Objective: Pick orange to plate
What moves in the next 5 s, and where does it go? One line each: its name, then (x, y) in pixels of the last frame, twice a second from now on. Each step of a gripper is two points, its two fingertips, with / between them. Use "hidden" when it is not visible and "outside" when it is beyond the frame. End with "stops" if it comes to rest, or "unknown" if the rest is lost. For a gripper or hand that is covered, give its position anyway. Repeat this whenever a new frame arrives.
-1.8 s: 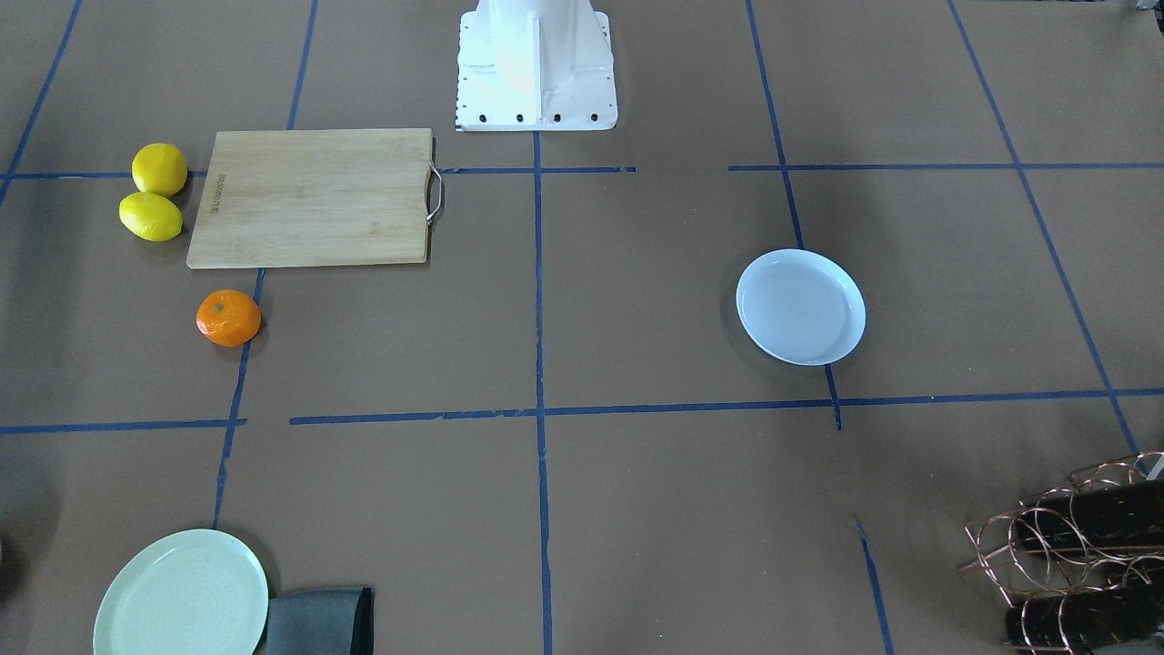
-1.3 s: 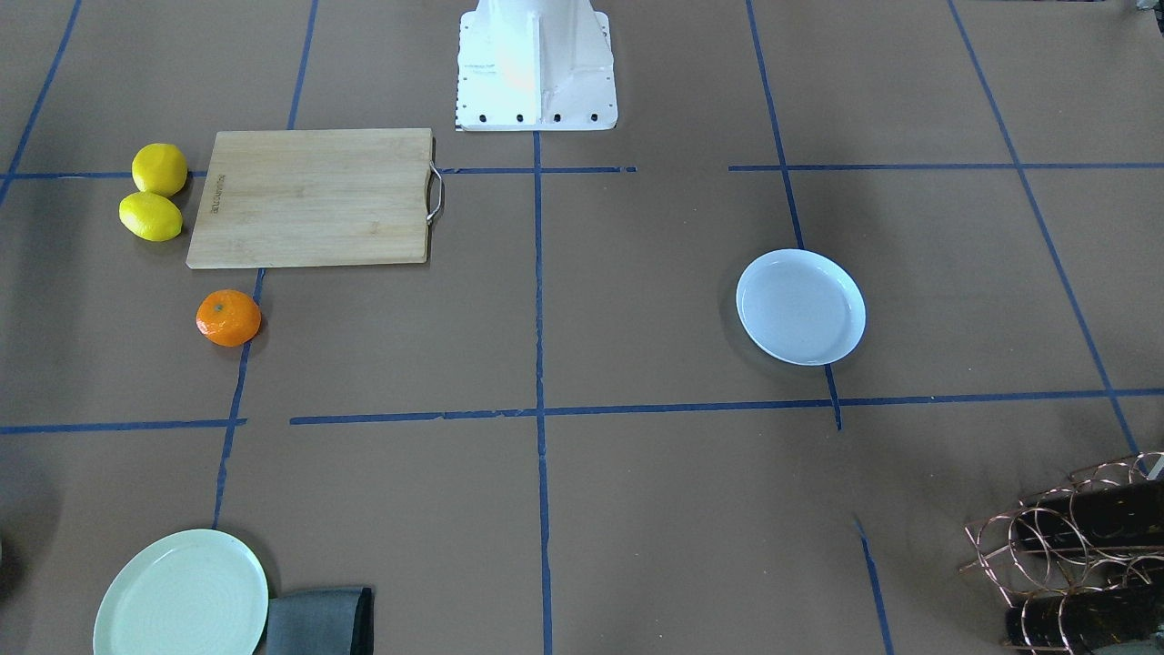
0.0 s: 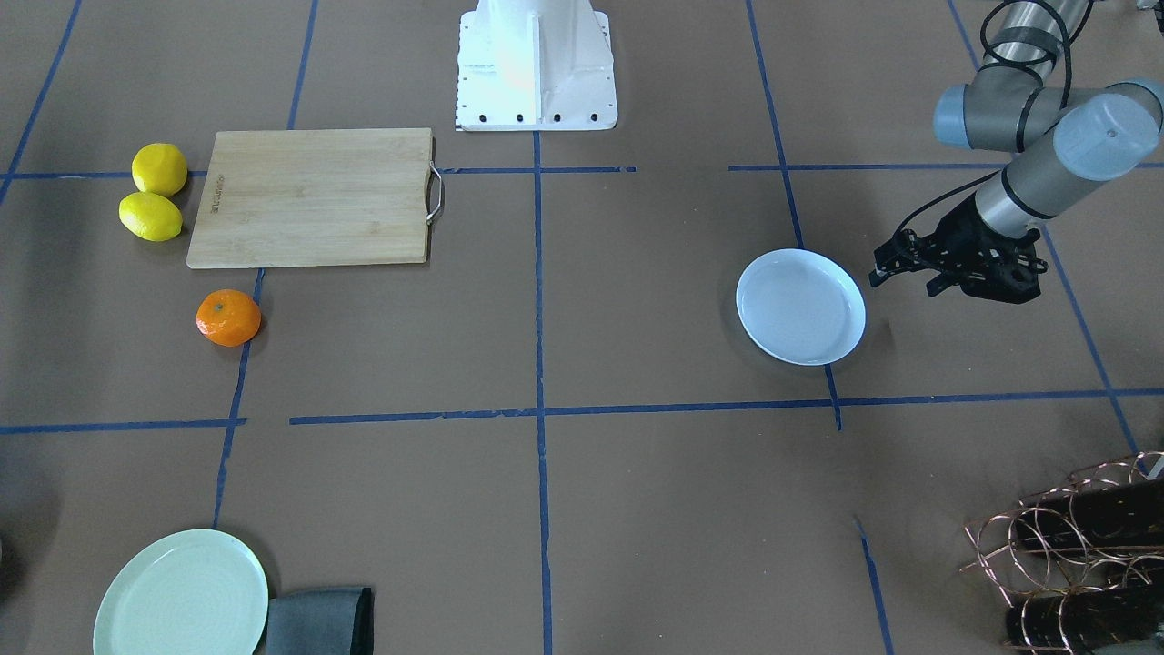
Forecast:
pale blue plate: (800, 307) (800, 307) (800, 307) (788, 308) (711, 309) (634, 311) (593, 315) (557, 319) (533, 322) stops
robot's left gripper: (926, 293)/(873, 283) (899, 304)/(849, 297) (879, 304)/(836, 298) (862, 306)/(833, 302) (827, 303)/(826, 302) (705, 304)/(704, 304) (610, 315)/(609, 315) (594, 309)/(592, 309) (607, 292)/(568, 288) (617, 292)/(572, 288) (624, 294)/(580, 290)
robot's right gripper: outside outside outside outside outside outside outside outside (16, 278)/outside (182, 288)/(116, 302) (228, 303)/(163, 312)

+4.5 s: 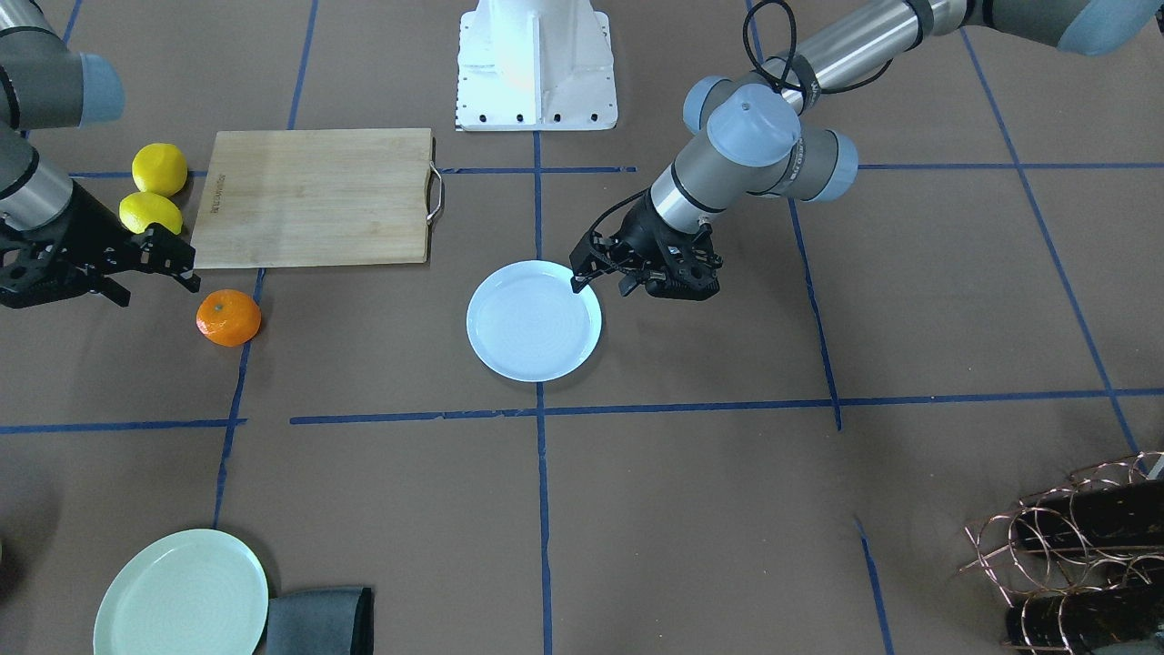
orange: (227, 318) (227, 318) (227, 318) (227, 318) (227, 318) (258, 316) (326, 312) (410, 315) (500, 319) (524, 319) (529, 318)
robot's left gripper: (617, 292)/(573, 288) (624, 294)/(580, 290) (624, 294)/(581, 290) (626, 294)/(582, 291) (626, 293)/(582, 289) (624, 291)/(580, 286) (621, 273)/(576, 264) (654, 252)/(609, 238) (667, 251)/(622, 237) stops
robot's right gripper: (190, 288)/(125, 302) (229, 304)/(164, 313) (246, 312)/(182, 320) (257, 314)/(194, 322) (266, 328)/(203, 335) (263, 331)/(211, 337) (334, 327)/(284, 330) (501, 334)/(452, 330) (543, 339)/(494, 334) (549, 338)/(501, 333) (554, 343)/(507, 337)

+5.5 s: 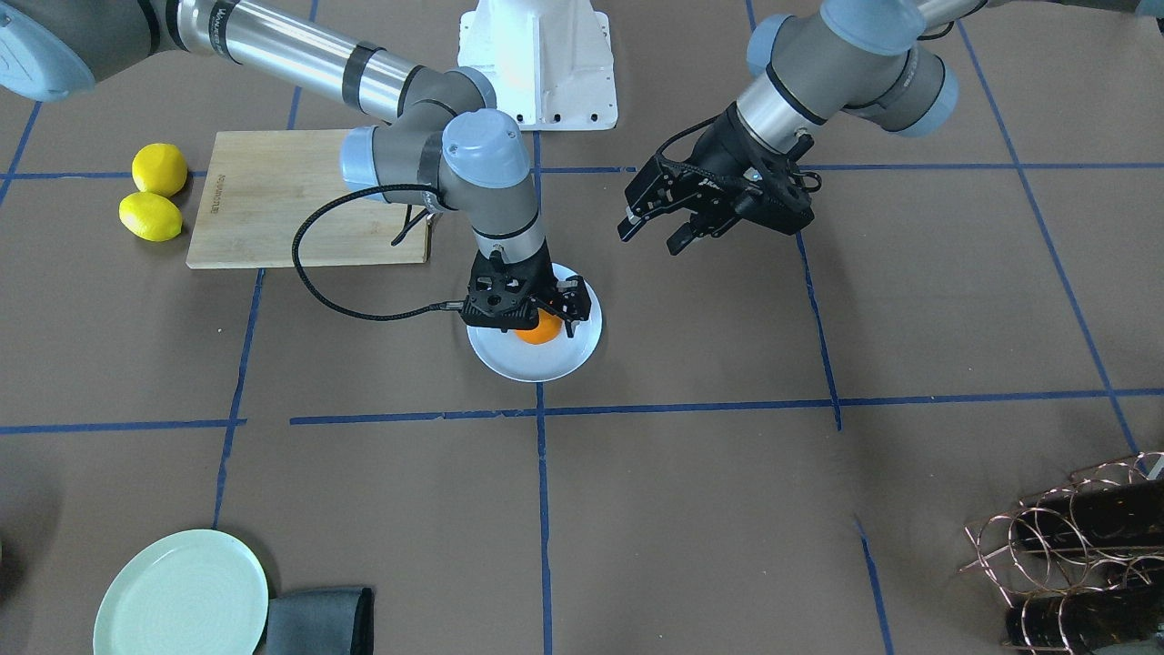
robot's left gripper: (667, 251)/(622, 237) (672, 251)/(626, 236) (700, 261)/(654, 247) (846, 294)/(797, 275) (1131, 301)/(1068, 278) outside outside outside stops
robot's right gripper: (569, 336)/(508, 331) (539, 308)/(478, 306) (413, 307)/(350, 307) (183, 318)/(113, 326) outside outside outside outside outside outside outside

